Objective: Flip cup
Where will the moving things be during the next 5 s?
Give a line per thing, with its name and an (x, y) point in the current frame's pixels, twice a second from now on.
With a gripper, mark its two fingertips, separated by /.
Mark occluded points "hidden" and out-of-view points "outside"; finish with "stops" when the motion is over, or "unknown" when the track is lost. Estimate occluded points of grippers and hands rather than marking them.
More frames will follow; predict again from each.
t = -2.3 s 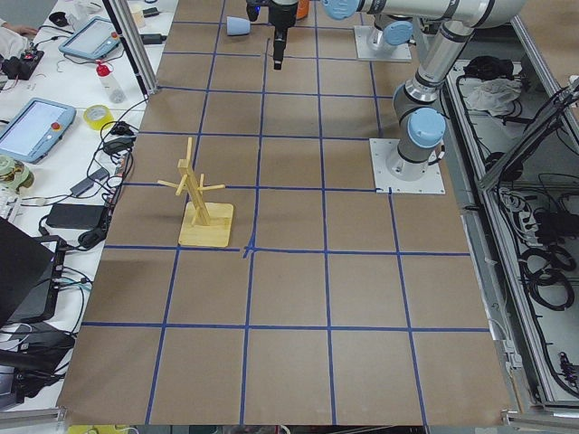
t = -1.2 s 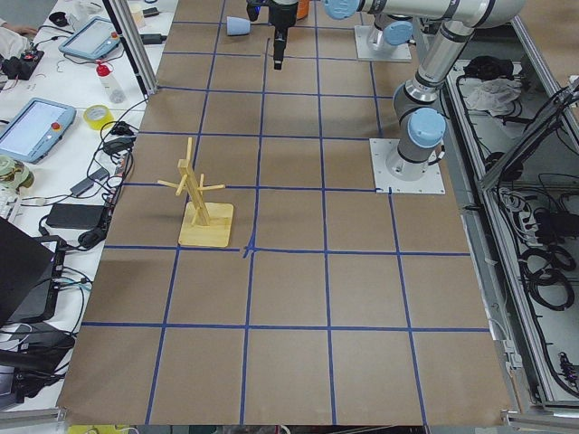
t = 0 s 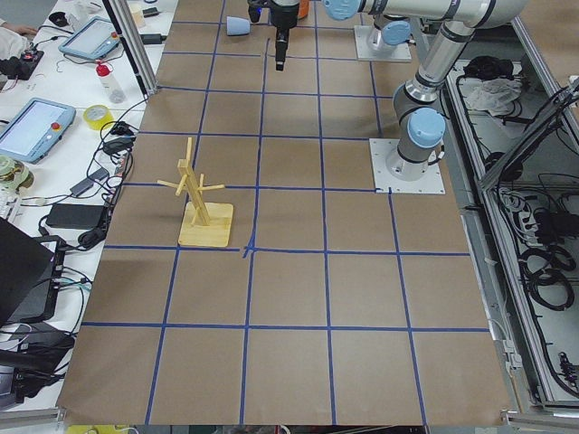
light blue cup: (238, 26) (238, 26) (238, 26) (237, 26) (236, 25) (235, 25) (233, 44) (237, 69) (243, 81) (248, 90) (253, 98)
robot's right gripper: outside (244, 6)/outside (238, 22)/(239, 11) (237, 31)/(237, 20) (238, 34)/(237, 24) (235, 34)/(233, 24) (242, 53)/(232, 44) (248, 74)/(233, 67) (252, 89)/(234, 85) (259, 97)/(242, 95) (262, 98)/(245, 96)

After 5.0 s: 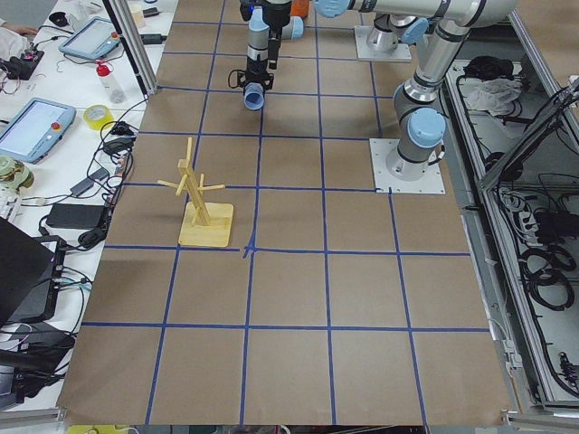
robot's left gripper: (273, 70)/(275, 52) (273, 70)/(275, 52) (273, 69)/(275, 51) (276, 67)/(277, 49) (278, 74)/(279, 53) (267, 86)/(267, 62) (258, 97)/(255, 72) (250, 107)/(248, 83) (249, 108)/(246, 85) (252, 100)/(248, 78) (255, 97)/(251, 79)
robot's right gripper: (262, 98)/(245, 96) (266, 97)/(245, 95) (267, 87)/(247, 85) (277, 53)/(255, 49) (291, 9)/(271, 1) outside outside outside outside outside outside

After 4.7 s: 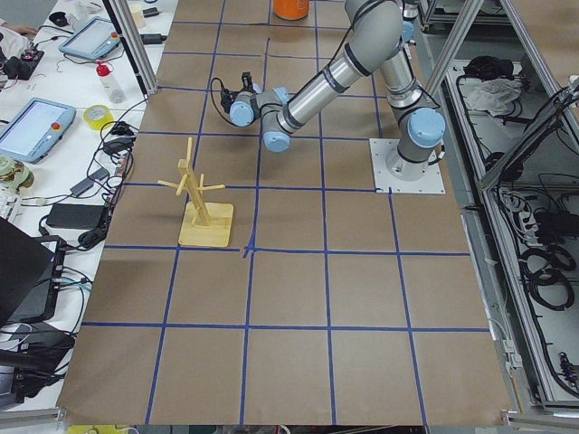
light blue cup: (253, 95) (252, 94) (251, 93) (246, 91) (238, 89) (232, 100) (226, 120) (221, 140) (219, 149) stops
robot's left gripper: (253, 99)/(250, 78) (255, 96)/(251, 78) (252, 88)/(251, 83) (247, 81)/(247, 80) (234, 75)/(234, 74) (234, 95)/(234, 94) (232, 114)/(232, 113) (225, 133)/(225, 132) (222, 143)/(222, 142) stops

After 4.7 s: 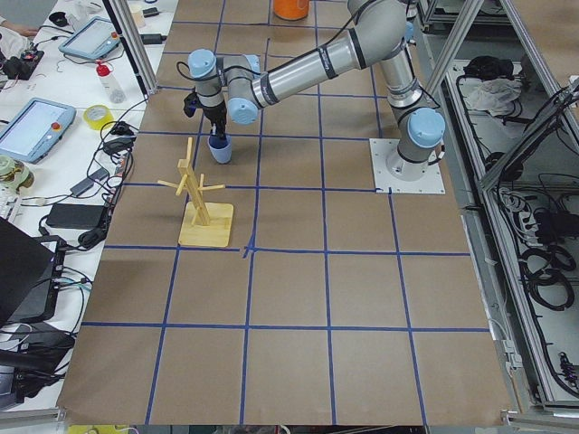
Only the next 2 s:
robot's left gripper: (223, 140)/(224, 139) (222, 141)/(222, 140) (219, 141)/(222, 129) (225, 122)/(228, 105) (246, 76)/(248, 59)

